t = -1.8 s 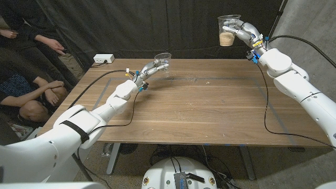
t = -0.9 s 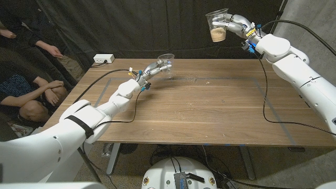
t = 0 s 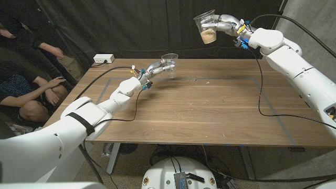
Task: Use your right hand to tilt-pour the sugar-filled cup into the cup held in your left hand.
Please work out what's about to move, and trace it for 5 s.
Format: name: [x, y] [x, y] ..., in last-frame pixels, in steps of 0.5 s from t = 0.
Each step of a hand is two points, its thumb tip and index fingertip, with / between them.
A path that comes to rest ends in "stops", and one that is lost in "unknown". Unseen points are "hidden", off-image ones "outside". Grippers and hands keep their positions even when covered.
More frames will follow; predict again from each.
clear plastic cup: [206, 27] [199, 32] [196, 36] [193, 41] [191, 45] [190, 50] [190, 52] stops
clear plastic cup: [170, 66] [170, 66] [170, 67] [170, 67] [170, 68] [171, 67] [173, 68] [175, 68] stops
light brown sugar: [208, 36] [202, 41] [200, 45] [198, 49] [197, 53] [196, 56] [197, 57] [198, 58] [198, 57] stops
left robot hand: [174, 66]/[172, 62] [175, 66]/[172, 62] [175, 67]/[172, 63] [174, 68]/[172, 63] [174, 68]/[172, 64] [176, 68]/[174, 63] [178, 68]/[176, 63] [179, 69]/[177, 64] [180, 70]/[178, 65] stops
right robot hand: [202, 26]/[201, 22] [194, 32]/[194, 27] [191, 37]/[191, 32] [188, 42]/[187, 37] [186, 47]/[185, 42] [185, 52]/[184, 48] [186, 55]/[184, 51] [187, 56]/[184, 52] stops

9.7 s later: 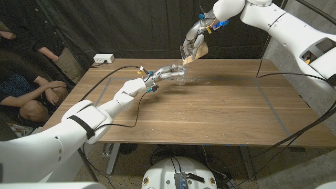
light brown sugar: [199, 53] [199, 54] [198, 54] [192, 61] [185, 74] [183, 78] [184, 79] [184, 80] [184, 81] [185, 78] [185, 77]
right robot hand: [193, 59]/[187, 57] [193, 59]/[187, 57] [194, 59]/[188, 57] [195, 59]/[188, 57] [195, 59]/[189, 57] [196, 60]/[189, 58] [197, 60]/[190, 58] [197, 61]/[190, 59] stops

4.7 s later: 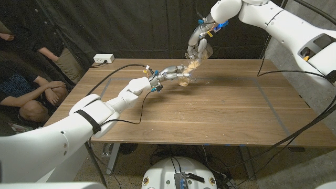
clear plastic cup: [199, 55] [199, 55] [198, 54] [198, 51] [199, 48] [199, 46] [201, 43] [202, 39] [203, 36] [204, 34] [205, 32]
clear plastic cup: [185, 74] [186, 74] [186, 74] [186, 74] [185, 74] [184, 73] [183, 72] [181, 71] [178, 70] [177, 68] [176, 67]
light brown sugar: [186, 76] [185, 78] [185, 79] [184, 80] [184, 80] [183, 79] [182, 78] [180, 77] [177, 76] [176, 75] [176, 73]
left robot hand: [189, 75]/[187, 69] [189, 75]/[188, 70] [189, 75]/[188, 70] [189, 75]/[188, 70] [188, 75]/[187, 69] [187, 75]/[186, 69] [186, 74]/[185, 67] [183, 74]/[183, 67] [181, 72]/[181, 66] [179, 70]/[179, 64] [179, 69]/[179, 63]
right robot hand: [200, 62]/[192, 60] [199, 62]/[192, 60] [199, 61]/[192, 59] [198, 58]/[191, 56] [197, 56]/[191, 53] [197, 53]/[191, 50] [197, 49]/[192, 46] [197, 45]/[194, 40] [198, 43]/[196, 37] [198, 40]/[197, 34] [199, 37]/[200, 31]

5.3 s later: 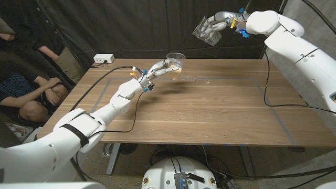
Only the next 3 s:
clear plastic cup: [207, 32] [211, 33] [214, 34] [217, 37] [219, 41] [220, 44] [218, 45]
clear plastic cup: [175, 66] [173, 65] [171, 63] [168, 61] [166, 58] [162, 56] [157, 56]
light brown sugar: [175, 72] [173, 71] [171, 70] [168, 67] [166, 65] [163, 63] [158, 63]
left robot hand: [178, 68]/[178, 62] [176, 66]/[176, 60] [174, 65]/[173, 59] [172, 62]/[171, 56] [170, 59]/[169, 54] [166, 57]/[165, 52] [161, 56]/[160, 52]
right robot hand: [201, 36]/[202, 29] [204, 35]/[206, 30] [208, 35]/[210, 30] [211, 37]/[213, 32] [213, 40]/[215, 35] [214, 42]/[217, 37] [212, 44]/[216, 39]

